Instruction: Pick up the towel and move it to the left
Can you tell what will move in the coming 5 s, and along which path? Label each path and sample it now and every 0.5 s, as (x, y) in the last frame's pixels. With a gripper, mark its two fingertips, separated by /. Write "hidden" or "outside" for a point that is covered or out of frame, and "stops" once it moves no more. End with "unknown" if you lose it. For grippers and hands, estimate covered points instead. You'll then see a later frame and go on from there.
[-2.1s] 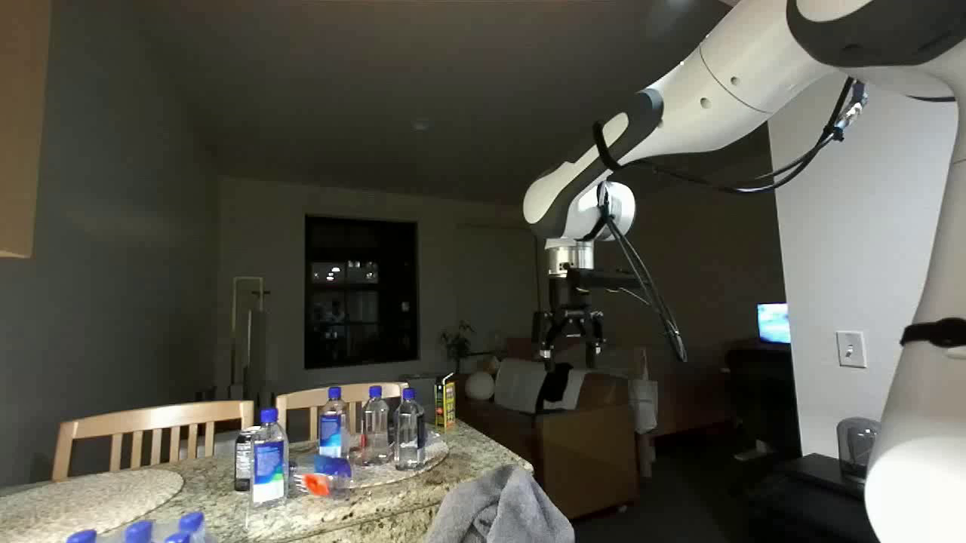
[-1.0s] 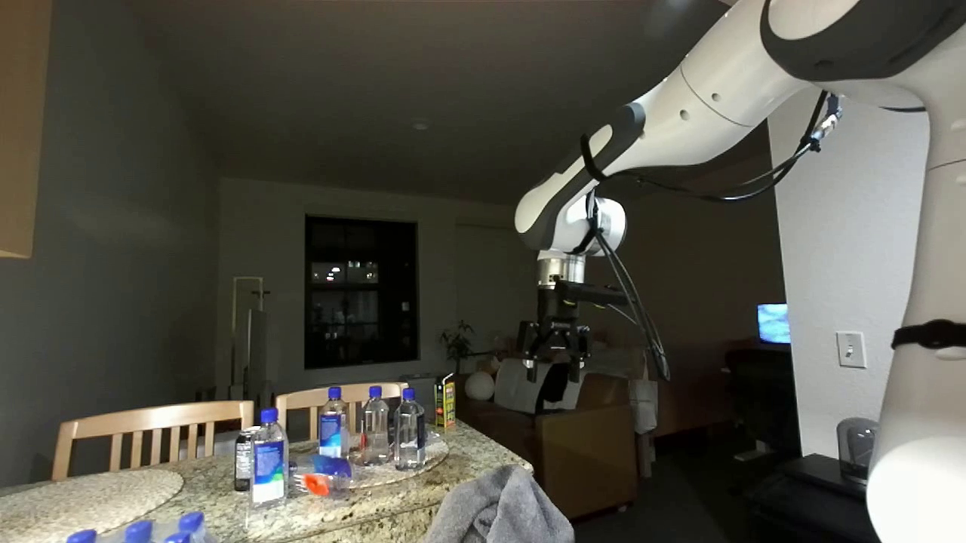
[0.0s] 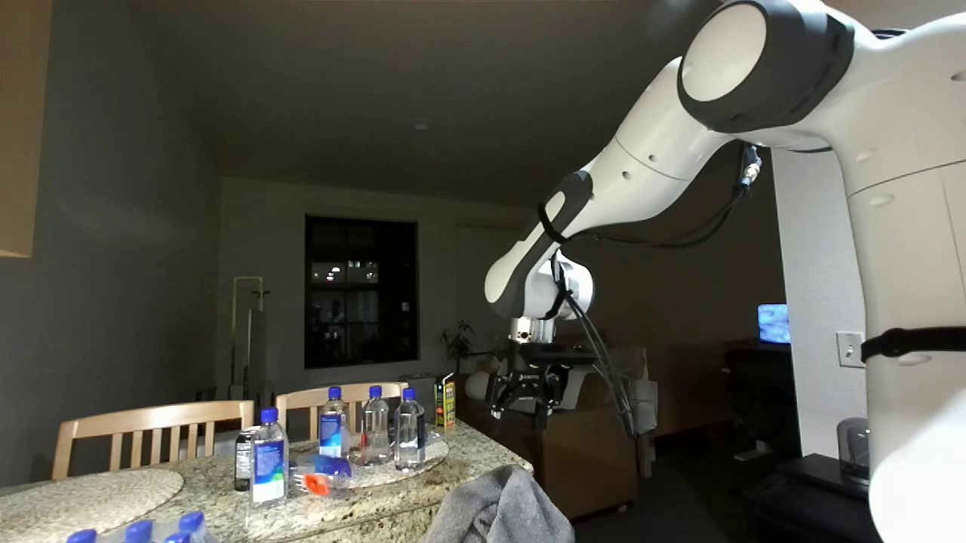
grey towel: (500, 513) (500, 513) (500, 513) (499, 514) (498, 517) (497, 520) (485, 522) stops
gripper: (540, 427)/(501, 431) (533, 429)/(493, 433) (524, 454)/(488, 464) (527, 481)/(497, 495) (529, 494)/(507, 504) (520, 510)/(511, 512) (496, 515)/(492, 515) (472, 478)/(467, 477) (474, 465)/(468, 463) (507, 484)/(484, 480) (505, 518)/(471, 522)

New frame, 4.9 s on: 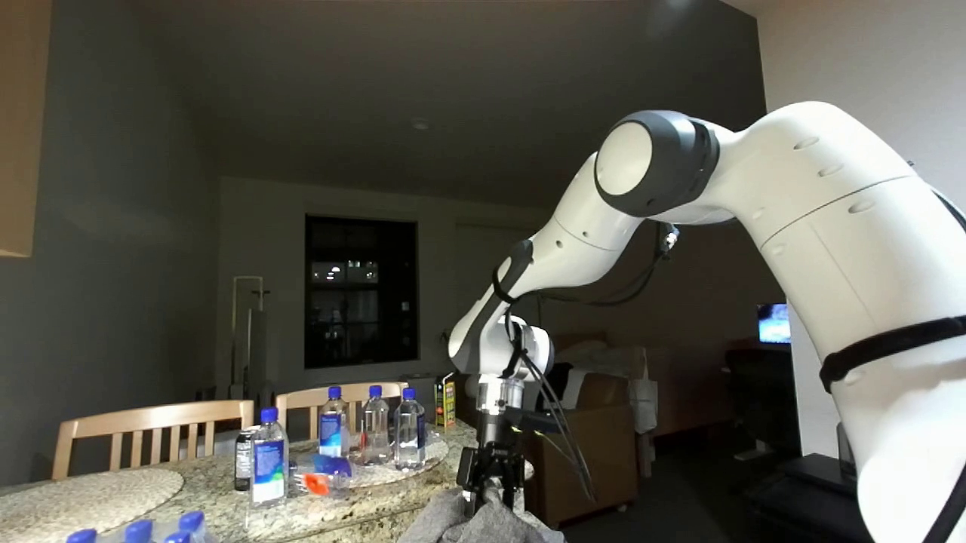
grey towel: (480, 522) (468, 526) (466, 526) (469, 520) (455, 502) (407, 481) (328, 481) (292, 511) hidden hidden hidden
gripper: (507, 515)/(473, 517) (488, 537)/(460, 540) (487, 541)/(475, 541) (484, 537)/(479, 535) (451, 486)/(447, 483) (409, 430)/(406, 427) (340, 413)/(336, 411) (258, 497)/(252, 499) outside outside outside

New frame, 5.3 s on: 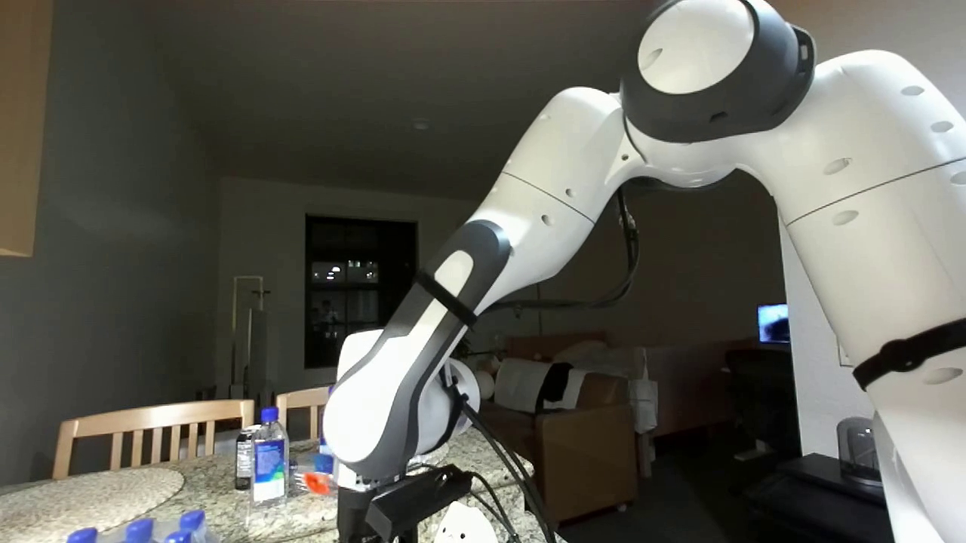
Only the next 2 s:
gripper: outside outside (407, 489)/(369, 512) (383, 443)/(324, 464) (425, 398)/(363, 411)

